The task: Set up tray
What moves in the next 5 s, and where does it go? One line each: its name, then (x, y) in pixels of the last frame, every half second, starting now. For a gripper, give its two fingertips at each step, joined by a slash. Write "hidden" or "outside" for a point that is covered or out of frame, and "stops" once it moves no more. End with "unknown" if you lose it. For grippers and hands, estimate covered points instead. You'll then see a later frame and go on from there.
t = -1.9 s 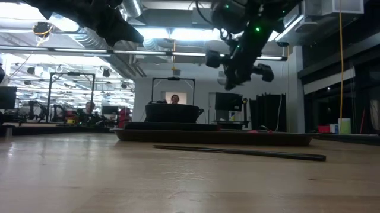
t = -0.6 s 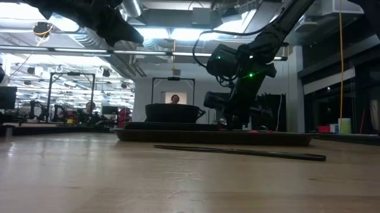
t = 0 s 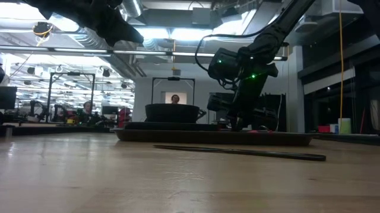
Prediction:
robot's left gripper: (143, 41)/(143, 38) (143, 41)/(143, 38) (143, 41)/(143, 38) (143, 41)/(143, 38) (143, 41)/(143, 38) (143, 40)/(143, 38) (144, 39)/(144, 36) (145, 32)/(144, 29) (144, 29)/(141, 25) (150, 47)/(146, 44) (152, 61)/(147, 58)
robot's right gripper: (232, 133)/(233, 133) (232, 133)/(233, 133) (230, 132)/(233, 133) (230, 132)/(233, 133) (227, 118)/(229, 119) (224, 98)/(226, 99) (227, 77)/(228, 77) (233, 70)/(233, 70) (272, 72)/(272, 72) (297, 67)/(297, 67) (319, 69)/(318, 70)

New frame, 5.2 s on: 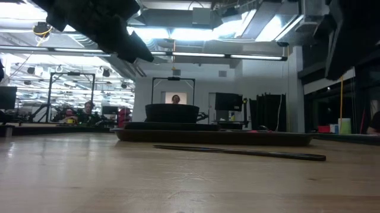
robot's left gripper: (153, 59)/(149, 56) (154, 56)/(149, 51) (154, 73)/(146, 68) (164, 99)/(155, 99) (165, 99)/(156, 99) (165, 99)/(156, 100) (164, 100)/(155, 100) (164, 99)/(155, 100) (164, 99)/(155, 100) (164, 99)/(156, 100) (167, 97)/(159, 96)
robot's right gripper: (333, 81)/(332, 81) (319, 114)/(319, 114) (320, 115)/(320, 115) (325, 119)/(325, 119) (328, 131)/(328, 131) (321, 142)/(321, 142) (321, 145)/(321, 145) (323, 153)/(323, 153) (323, 153)/(323, 153) (324, 168)/(324, 168) (323, 170)/(323, 170)

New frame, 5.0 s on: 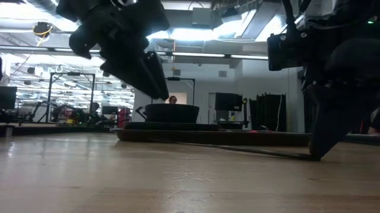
dark chopsticks: (233, 149) (227, 149) (226, 149) (226, 149) (226, 149) (226, 149) (210, 142) (195, 124) (184, 107) (181, 104) (178, 106)
robot's left gripper: (167, 99)/(159, 98) (172, 133)/(163, 138) (172, 144)/(164, 150) (159, 155)/(152, 160) (161, 156)/(153, 161) (158, 157)/(154, 160) (154, 147)/(149, 149) (145, 123)/(140, 124) (142, 99)/(138, 99) (137, 100)/(132, 101) (139, 100)/(135, 101)
robot's right gripper: (323, 170)/(323, 170) (316, 170)/(316, 170) (315, 170)/(315, 170) (314, 170)/(314, 170) (313, 169)/(313, 169) (313, 169)/(313, 169) (301, 135)/(299, 135) (272, 75)/(271, 76) (273, 69)/(272, 69) (240, 48)/(240, 48) (212, 56)/(212, 58)

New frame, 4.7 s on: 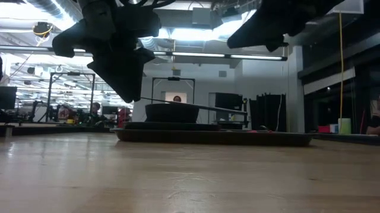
dark chopsticks: (181, 104) (176, 107) (171, 110) (169, 111) (170, 110) (173, 104) (175, 101) (175, 101) (175, 101) (175, 101) (180, 92)
robot's left gripper: (137, 100)/(132, 101) (136, 102)/(132, 103) (132, 104)/(129, 105) (132, 104)/(129, 105) (132, 103)/(129, 105) (139, 96)/(135, 97) (139, 95)/(136, 96) (140, 95)/(136, 97) (139, 95)/(133, 97) (134, 67)/(128, 67) (120, 48)/(117, 47)
robot's right gripper: (229, 43)/(229, 44) (203, 61)/(204, 63) (178, 82)/(181, 83) (173, 101)/(177, 100) (170, 105)/(175, 104) (172, 106)/(176, 105) (172, 107)/(176, 105) (173, 106)/(174, 105) (173, 106)/(174, 106) (173, 107)/(174, 106) (176, 98)/(178, 98)

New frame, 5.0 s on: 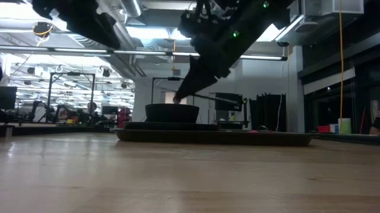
dark chopsticks: (180, 92) (187, 91) (204, 81) (234, 81) (247, 89) (251, 100) (254, 116) (256, 126) (256, 129) stops
robot's left gripper: (120, 48)/(117, 47) (108, 38)/(105, 36) (105, 39)/(102, 37) stops
robot's right gripper: (176, 98)/(178, 98) (180, 95)/(181, 94) (193, 86)/(195, 86) (227, 84)/(230, 84) (241, 95)/(244, 95) (237, 99)/(240, 99) (247, 117)/(250, 117) (251, 122)/(254, 123) (253, 133)/(256, 134) stops

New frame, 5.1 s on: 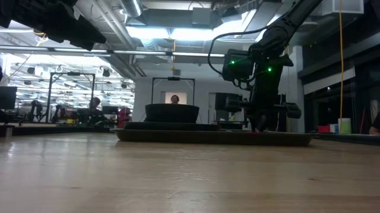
robot's left gripper: (105, 40)/(101, 38) (105, 40)/(101, 38) (105, 40)/(101, 39) (99, 31)/(99, 31) (91, 34)/(91, 34) (103, 50)/(102, 50) (106, 56)/(106, 56) (107, 59)/(107, 59) stops
robot's right gripper: (252, 134)/(257, 135) (254, 133)/(259, 133) (253, 103)/(256, 103) (255, 83)/(256, 83) (256, 102)/(256, 102) (252, 79)/(253, 79) (264, 58)/(264, 58) (286, 61)/(286, 61) (296, 54)/(295, 55) (297, 60)/(296, 61) (311, 45)/(309, 46)

